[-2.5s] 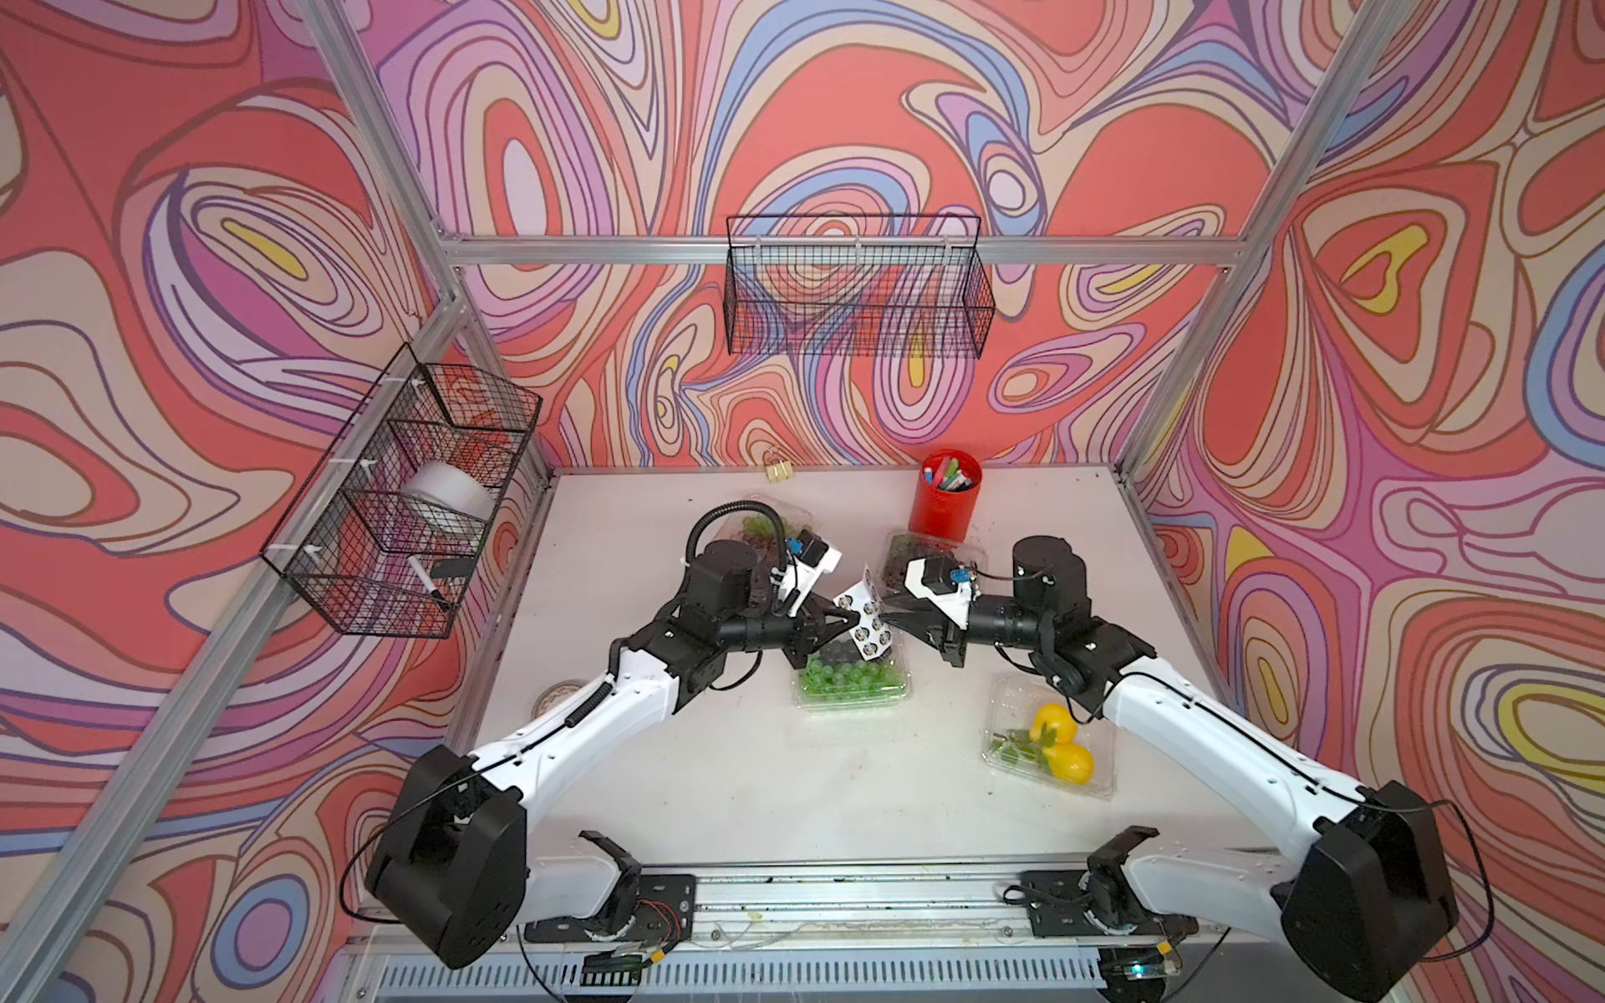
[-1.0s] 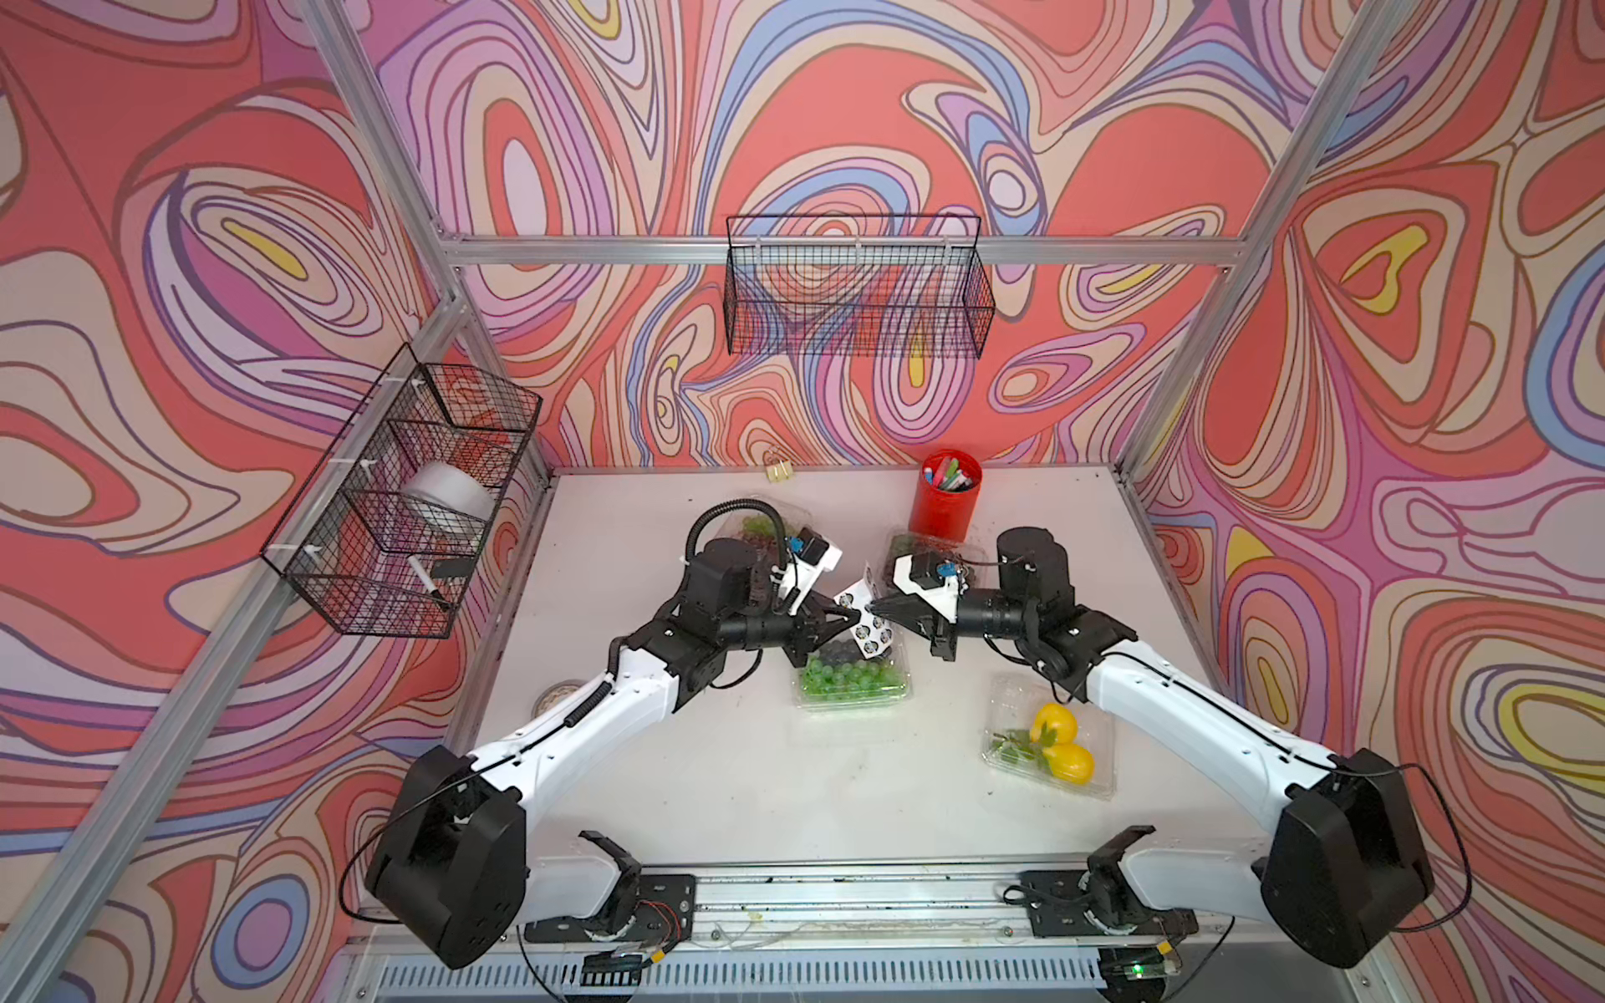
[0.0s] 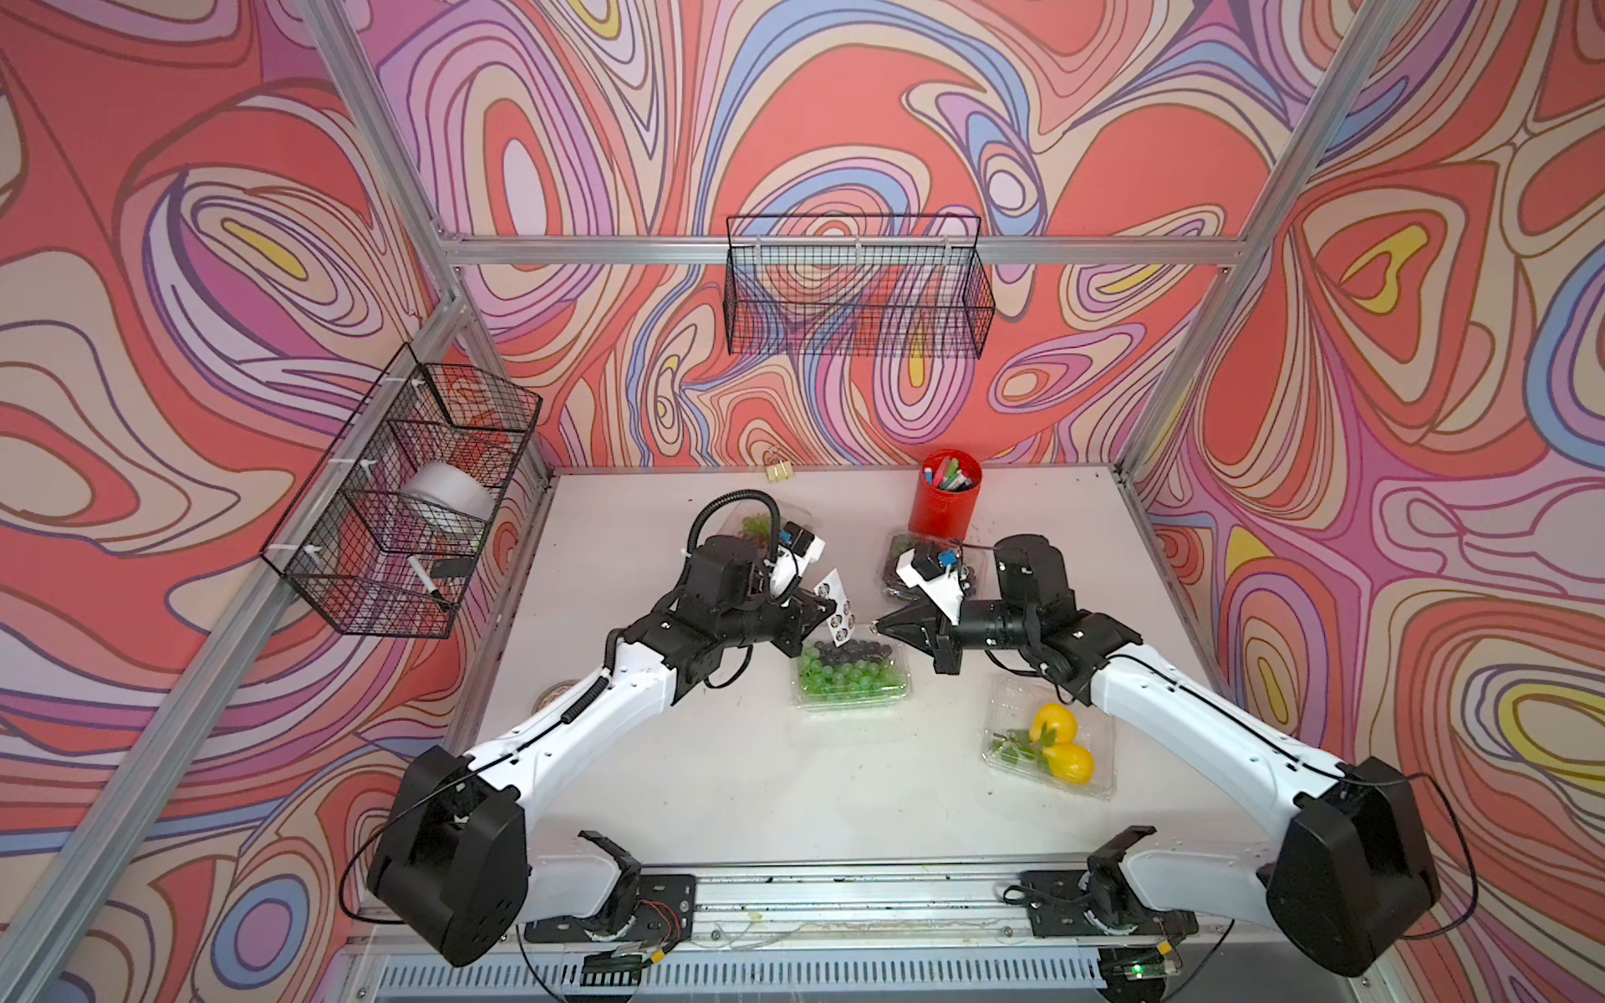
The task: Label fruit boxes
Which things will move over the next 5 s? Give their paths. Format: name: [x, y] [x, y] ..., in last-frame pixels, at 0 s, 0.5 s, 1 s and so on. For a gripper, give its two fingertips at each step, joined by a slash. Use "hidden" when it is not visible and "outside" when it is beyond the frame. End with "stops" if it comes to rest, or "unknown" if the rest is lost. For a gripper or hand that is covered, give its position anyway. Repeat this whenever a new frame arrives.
white sticker sheet: [835, 607] [815, 602] [795, 597] [793, 595] [799, 597] [827, 611] [846, 621] stops
small round fruit sticker: [848, 619] [826, 614] [805, 609] [803, 608] [808, 608] [843, 621] [865, 631] stops
small round fruit sticker: [848, 632] [828, 627] [807, 622] [806, 620] [811, 621] [847, 637] [871, 649] stops
robot's left gripper: [833, 607]/[834, 607] [796, 595]/[796, 595] [794, 597]/[795, 597] [793, 599]/[794, 599] [793, 598]/[793, 598] [826, 619]/[826, 619] [839, 632]/[839, 632] stops
robot's right gripper: [877, 627]/[878, 626] [867, 644]/[868, 644] [867, 653]/[868, 653] [865, 652]/[872, 646] [880, 638]/[893, 628] [872, 616]/[896, 589] [869, 622]/[875, 594] [872, 631]/[873, 611] stops

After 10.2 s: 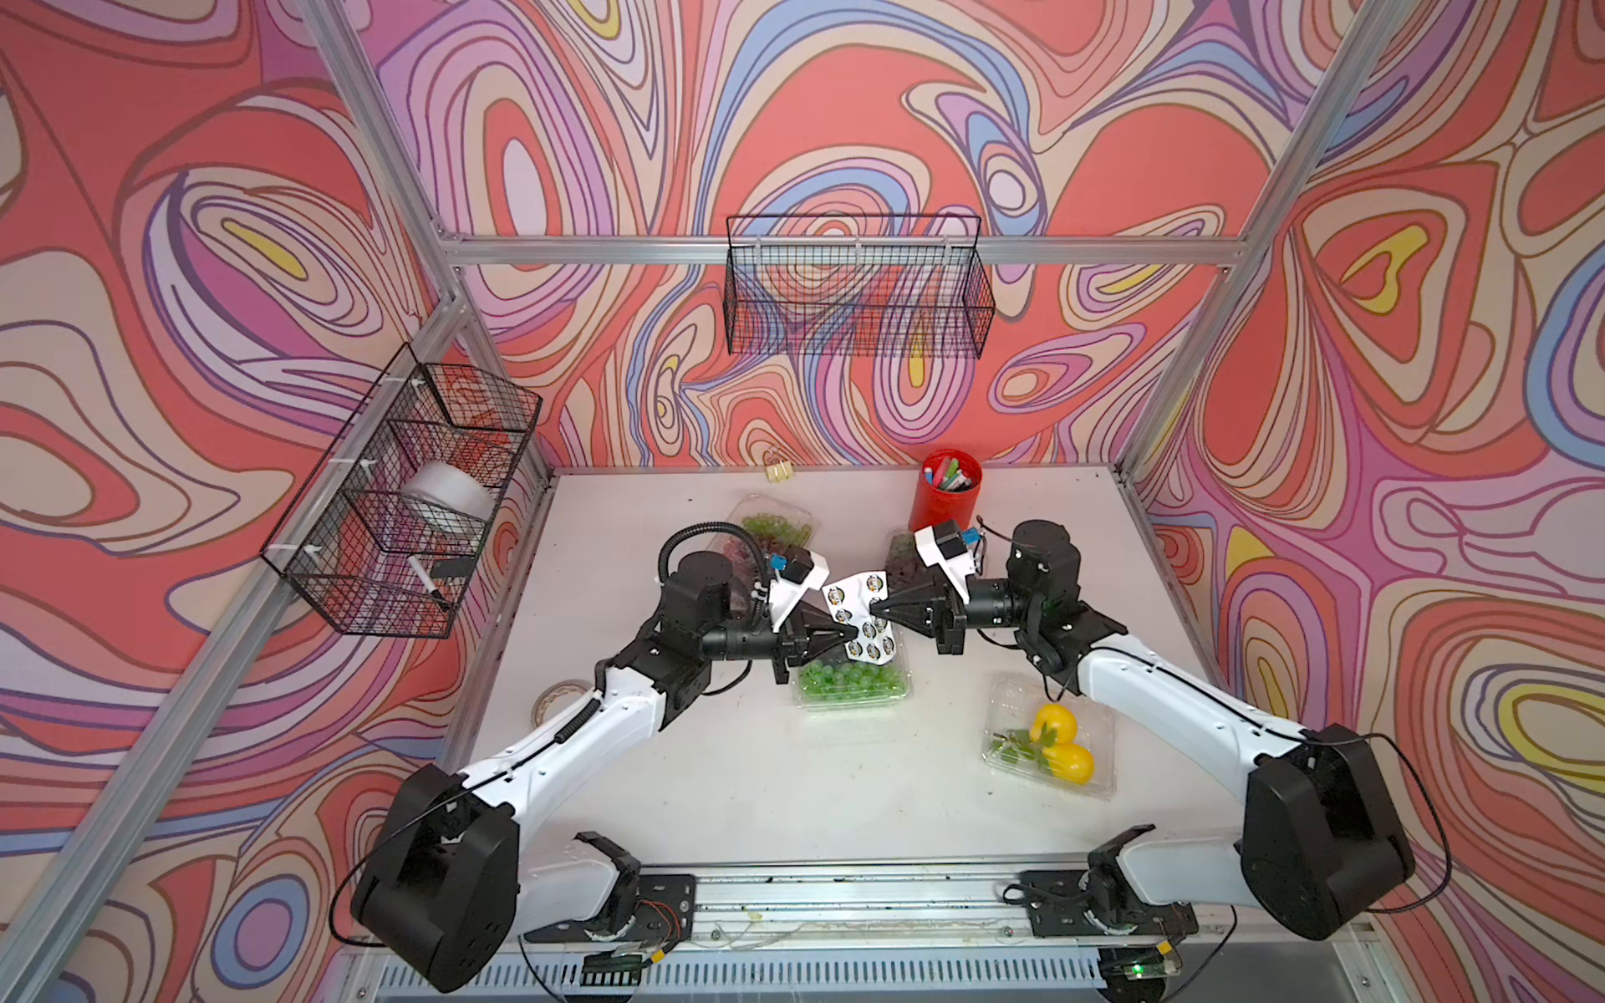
white sticker sheet: [863, 617] [863, 612] [852, 591] stops
small round fruit sticker: [878, 609] [878, 604] [875, 602] [872, 602] [868, 602] [865, 602] [863, 602] [869, 607] [900, 618] [932, 630] [986, 692]
small round fruit sticker: [888, 639] [888, 637] [879, 616] [874, 615] stops
robot's right gripper: [871, 609]/[871, 608] [872, 605]/[872, 604] [905, 614]/[913, 592] [881, 621]/[888, 597] [869, 616]/[874, 595] [865, 612]/[868, 598] [863, 610]/[865, 603] [863, 611]/[863, 610] [858, 620]/[858, 619] [922, 620]/[923, 620] [1000, 703]/[1000, 704]

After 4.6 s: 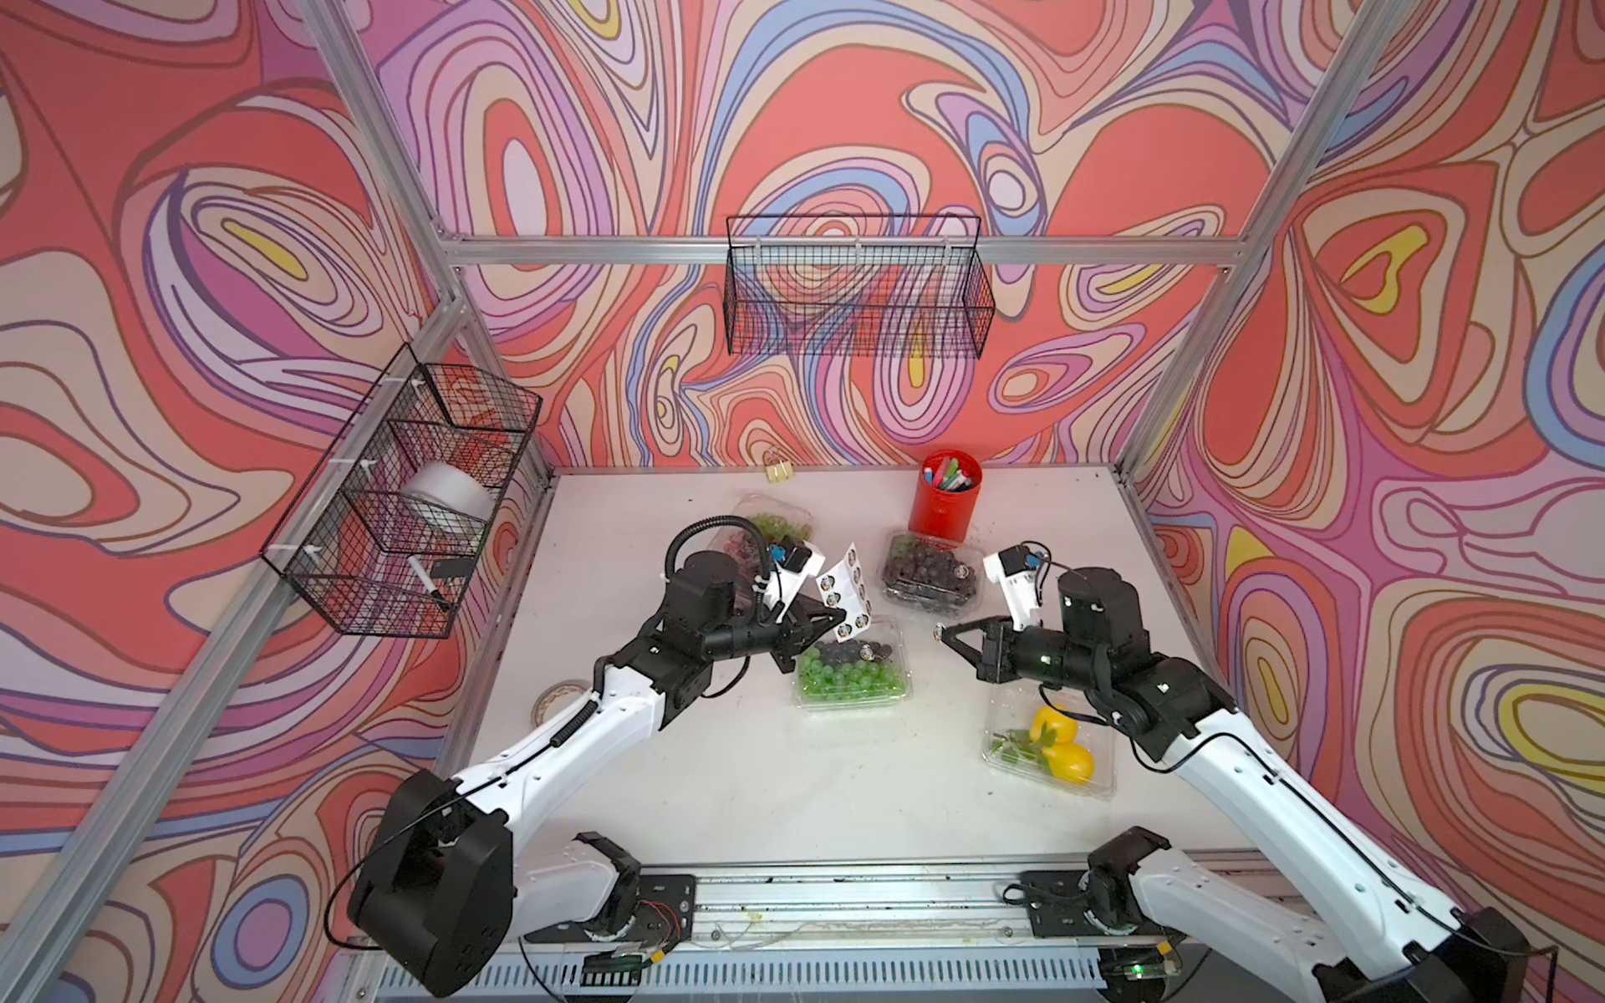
small round fruit sticker: [938, 632] [998, 707] [1013, 712] stops
robot's right gripper: [943, 635]/[943, 635] [1004, 706]/[1005, 706] [1017, 708]/[1018, 708] [1020, 714]/[1022, 714] [1022, 718]/[1032, 723] [1018, 661]/[1029, 665] [963, 625]/[972, 614] [892, 651]/[897, 630] [884, 636]/[887, 619] [880, 635]/[881, 627] [879, 632]/[879, 631]

